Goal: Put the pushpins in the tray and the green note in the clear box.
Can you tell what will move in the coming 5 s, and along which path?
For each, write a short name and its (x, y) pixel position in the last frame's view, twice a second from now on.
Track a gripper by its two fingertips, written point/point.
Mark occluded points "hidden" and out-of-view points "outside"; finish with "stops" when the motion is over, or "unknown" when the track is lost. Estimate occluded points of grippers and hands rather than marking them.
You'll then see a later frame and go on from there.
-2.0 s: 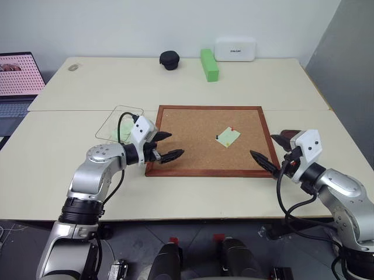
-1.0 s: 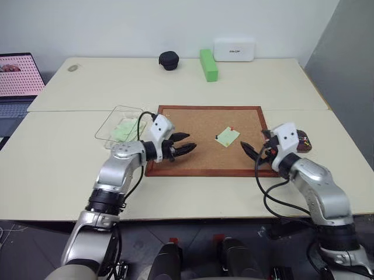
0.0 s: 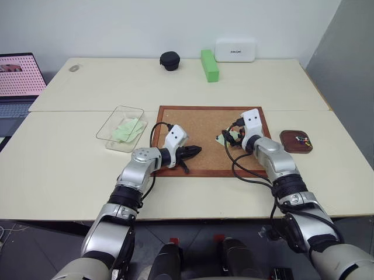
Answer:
red pushpin: (232, 129) hidden hidden hidden hidden hidden hidden (297, 139) stops
right gripper: (222, 131)/(237, 123) (227, 130)/(235, 126) (230, 130)/(234, 128) (243, 117)/(245, 116) (284, 124)/(287, 122) (285, 138)/(290, 135) (256, 138)/(272, 130) (224, 153)/(238, 142) (221, 149)/(229, 142) (224, 141)/(225, 140) (222, 131)/(224, 129)

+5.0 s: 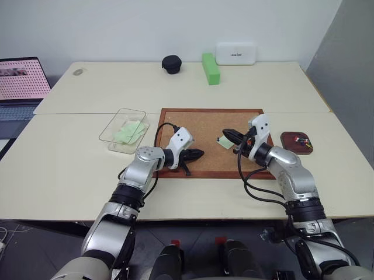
left gripper: (204, 152)/(205, 153) (204, 152)/(205, 153) (204, 152)/(205, 153) (204, 152)/(205, 153) (204, 152)/(205, 153) (204, 152)/(205, 154) (204, 153)/(205, 155) (205, 153)/(205, 154) (207, 152)/(208, 154) (211, 153)/(212, 155) (219, 148)/(222, 152)
right gripper: (222, 131)/(224, 129) (274, 129)/(276, 128) (289, 136)/(291, 135) (278, 134)/(294, 130) (249, 130)/(269, 123) (214, 144)/(229, 131) (210, 143)/(222, 133) (215, 138)/(219, 135) (222, 134)/(224, 132) (239, 116)/(241, 115) (247, 103)/(249, 101)

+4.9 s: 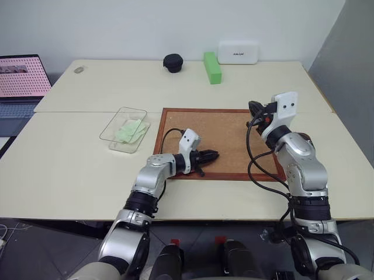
green note: hidden hidden (244, 118) (242, 117) (238, 117) (235, 118) (234, 120) (236, 129) (244, 141) (245, 147) (245, 145)
left gripper: (218, 152)/(219, 155) (223, 132)/(236, 142) (227, 124)/(243, 135) (228, 117)/(245, 130) (232, 114)/(240, 121) (234, 114)/(236, 117) (232, 119)/(234, 120) (235, 129)/(236, 131) (242, 140)/(243, 142) (243, 146)/(244, 147) (243, 144)/(244, 145)
right gripper: (248, 103)/(251, 101) (239, 104)/(241, 102) (236, 102)/(237, 100) (234, 102)/(236, 100) (233, 104)/(235, 102) (234, 104)/(236, 102) (236, 104)/(238, 102) (261, 116)/(263, 114) (285, 130)/(287, 128) (293, 135)/(297, 134) (288, 134)/(304, 132)

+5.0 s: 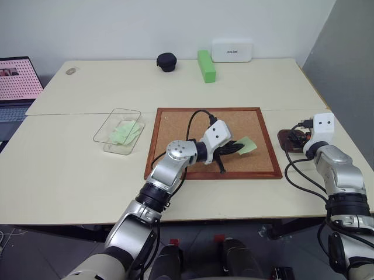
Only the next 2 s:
green note: (245, 145) (246, 143) (218, 120) (169, 121) (126, 129)
left gripper: (243, 144)/(244, 145) (244, 142)/(245, 143) (215, 118)/(217, 120) (164, 113)/(167, 114) (113, 113)/(126, 113)
right gripper: (288, 134)/(304, 132) (286, 134)/(306, 131) (261, 131)/(281, 120) (233, 139)/(251, 122) (211, 150)/(227, 128)

